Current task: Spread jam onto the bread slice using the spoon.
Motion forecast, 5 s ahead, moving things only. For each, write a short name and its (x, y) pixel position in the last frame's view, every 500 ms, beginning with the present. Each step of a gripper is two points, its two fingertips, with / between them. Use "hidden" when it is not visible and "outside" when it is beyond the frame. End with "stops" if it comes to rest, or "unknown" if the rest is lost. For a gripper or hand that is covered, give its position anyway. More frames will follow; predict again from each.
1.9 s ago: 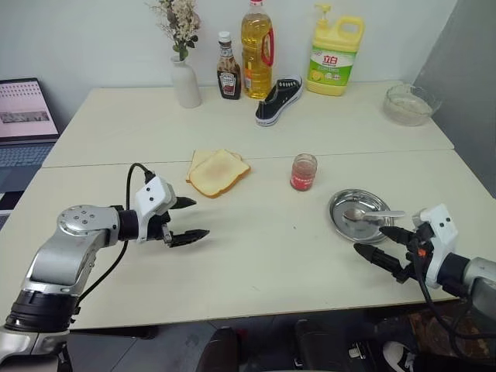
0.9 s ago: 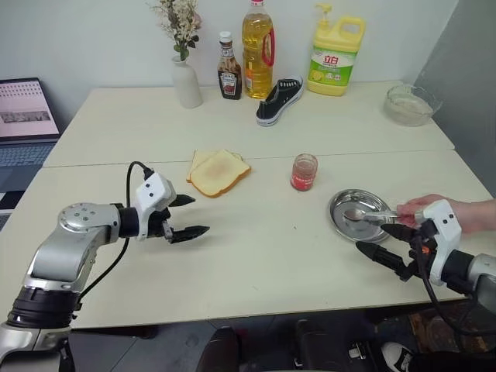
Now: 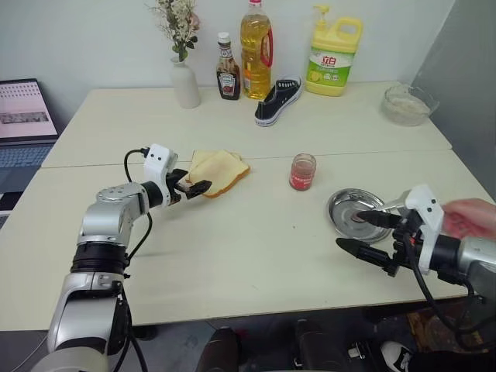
white bread slice: (219, 173) (224, 173) (228, 173) (230, 174) (247, 233) (257, 241) (255, 241) (252, 241) stops
metal spoon: (375, 210) (381, 211) (385, 212) (384, 212) (379, 211) (383, 212) (381, 212) (377, 210) stops
left gripper: (188, 172)/(212, 183) (204, 188)/(213, 183) (212, 188)/(218, 182) (217, 188)/(220, 185) (224, 244)/(227, 243) (232, 245)/(235, 244) (217, 225)/(225, 244) (249, 208)/(256, 240) (282, 195)/(288, 234) (279, 195)/(286, 232) (279, 192)/(287, 230)
right gripper: (357, 215)/(336, 240) (325, 204)/(307, 236) (325, 198)/(305, 229) (323, 199)/(304, 229) (334, 215)/(316, 244) (338, 220)/(320, 249) (353, 220)/(333, 246) (384, 208)/(375, 223) (404, 191)/(408, 201) (381, 187)/(390, 205) (384, 191)/(387, 200)

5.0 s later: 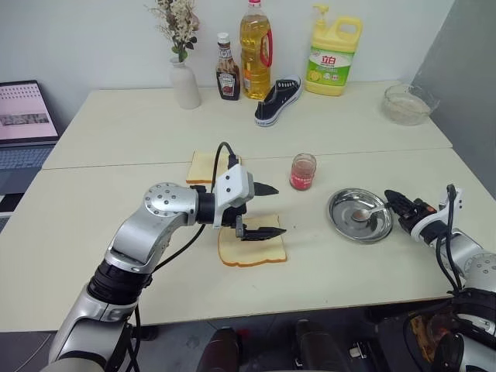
metal spoon: (376, 209) (377, 200) (353, 143) (323, 137) (309, 146) (305, 160) (304, 162) (305, 155) (308, 150) (315, 146) (315, 144)
left gripper: (279, 192)/(287, 230) (267, 184)/(278, 220) (258, 173)/(273, 204) (255, 170)/(272, 200) (252, 172)/(270, 202) stops
right gripper: (384, 191)/(387, 200) (388, 180)/(391, 185) (357, 120)/(359, 125) (323, 115)/(325, 119) (305, 127)/(307, 131) (300, 143)/(302, 147) (301, 147)/(303, 150) (307, 137)/(309, 142) (315, 130)/(316, 135) (323, 123)/(325, 129) (323, 120)/(325, 126)

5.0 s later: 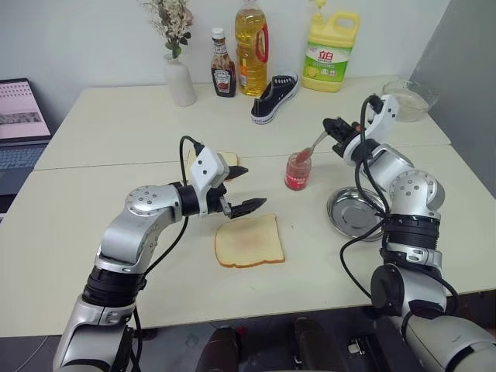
metal spoon: (315, 144) (312, 132) (306, 128) (276, 145) (258, 200) (257, 213) (257, 219) (265, 213) (248, 229) (268, 219) (248, 216)
left gripper: (249, 170)/(267, 199) (241, 171)/(258, 202) (234, 180)/(250, 211) (209, 216)/(225, 251) (193, 244)/(207, 284) (197, 246)/(212, 286) (201, 241)/(217, 279) (201, 240)/(218, 279) stops
right gripper: (323, 120)/(325, 126) (327, 111)/(329, 115) (324, 107)/(325, 112) (291, 121)/(292, 126) (259, 174)/(261, 178) (250, 190)/(251, 193) (246, 198)/(248, 201) (256, 191)/(257, 195) (243, 205)/(244, 207) (266, 196)/(267, 199) (246, 191)/(248, 194)

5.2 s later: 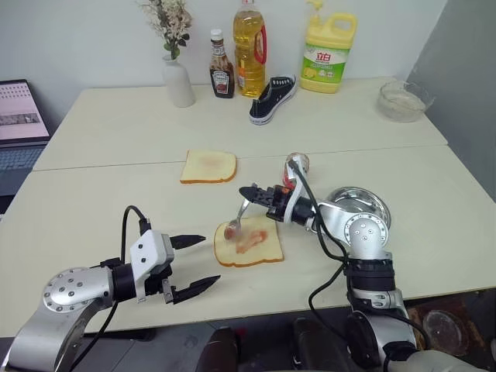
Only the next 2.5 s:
metal spoon: (240, 215) (262, 226) (268, 184) (338, 173) (387, 206) (384, 203)
left gripper: (206, 238)/(221, 275) (208, 237)/(222, 275) (214, 213)/(227, 251) (275, 187)/(280, 229) (306, 184)/(312, 222) (305, 189)/(312, 226)
right gripper: (239, 189)/(240, 192) (259, 202)/(260, 205) (270, 159)/(272, 162) (348, 148)/(349, 153) (400, 187)/(401, 193) (398, 186)/(401, 195)

